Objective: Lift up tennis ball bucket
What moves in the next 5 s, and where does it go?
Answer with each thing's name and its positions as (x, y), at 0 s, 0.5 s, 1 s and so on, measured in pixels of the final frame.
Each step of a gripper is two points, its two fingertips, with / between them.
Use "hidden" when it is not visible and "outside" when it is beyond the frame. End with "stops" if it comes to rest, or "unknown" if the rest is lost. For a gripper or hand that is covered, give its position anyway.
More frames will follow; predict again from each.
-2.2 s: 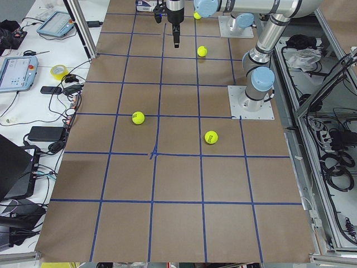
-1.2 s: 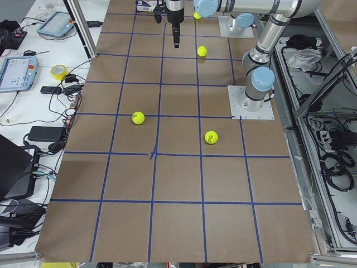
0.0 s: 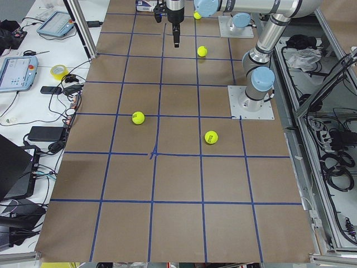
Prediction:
white and blue tennis ball can: (150, 6) (150, 6) (150, 6) (150, 7) (150, 8) (149, 7) (148, 5) (147, 5) (147, 17) (147, 29) (149, 41)
robot's right gripper: outside outside (147, 1)/outside (147, 9)/(148, 2) (148, 12)/(149, 6) (149, 14)/(150, 7) (149, 13)/(150, 8) (146, 9)/(146, 6) (144, 24)/(142, 20) (150, 39)/(145, 36) (154, 50)/(148, 48)

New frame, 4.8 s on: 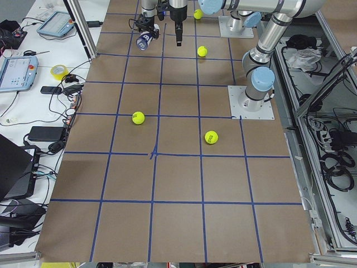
white and blue tennis ball can: (147, 37) (151, 48) (155, 58) (156, 60) (156, 61) (156, 61) (156, 61) (156, 61) (156, 61) (156, 61) hidden
robot's left gripper: (179, 47)/(178, 35) (179, 47)/(178, 35) (179, 47)/(178, 35) (179, 47)/(178, 35) (178, 47)/(178, 36) (177, 50)/(176, 38) (170, 54)/(170, 41) (162, 58)/(161, 44) (159, 66)/(159, 52) (156, 71)/(157, 57) (154, 73)/(155, 59)
robot's right gripper: (153, 46)/(146, 44) (158, 57)/(150, 56) (160, 63)/(152, 62) (162, 62)/(149, 60) (157, 50)/(144, 46) (154, 21)/(144, 16) (159, 1)/outside outside stops

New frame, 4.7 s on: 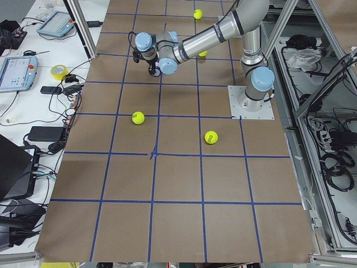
white and blue tennis ball can: (156, 61) hidden hidden hidden hidden hidden (149, 60) (143, 58) (138, 58) stops
robot's left gripper: (155, 72)/(156, 58) (154, 73)/(155, 59) (152, 73)/(153, 59) (152, 72)/(153, 58) (153, 71)/(153, 59) (152, 66)/(152, 62) (144, 59)/(144, 56) (140, 50)/(140, 50) (135, 47)/(135, 47) (134, 45)/(134, 45) (137, 48)/(137, 48)

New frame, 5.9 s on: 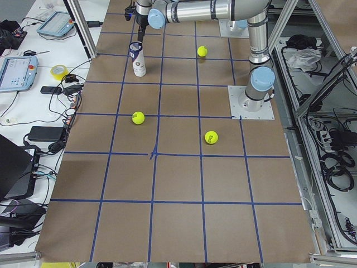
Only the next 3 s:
robot's left gripper: (140, 46)/(142, 37) (146, 38)/(148, 28) (152, 43)/(155, 31) (164, 49)/(166, 37) (169, 51)/(170, 39) stops

